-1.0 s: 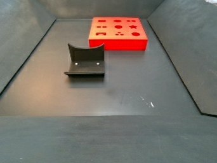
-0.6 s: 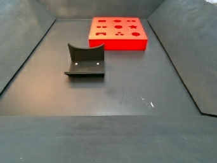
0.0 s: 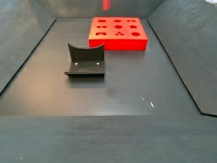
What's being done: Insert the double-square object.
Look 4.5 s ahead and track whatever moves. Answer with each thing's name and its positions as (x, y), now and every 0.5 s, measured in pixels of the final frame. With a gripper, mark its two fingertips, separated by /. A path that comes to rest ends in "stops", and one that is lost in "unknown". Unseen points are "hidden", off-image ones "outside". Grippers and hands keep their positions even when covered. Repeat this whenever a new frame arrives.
red two-pronged double-square peg: (107, 1) (106, 2) (103, 2) (105, 5) (106, 10) (100, 10) (100, 11) (101, 13) (102, 14) (101, 16)
robot gripper: outside outside outside outside (106, 7)/(106, 5) (99, 6)/(100, 5) (100, 8)/(100, 6) (101, 10)/(101, 8) (102, 11)/(101, 9) (101, 13)/(100, 11)

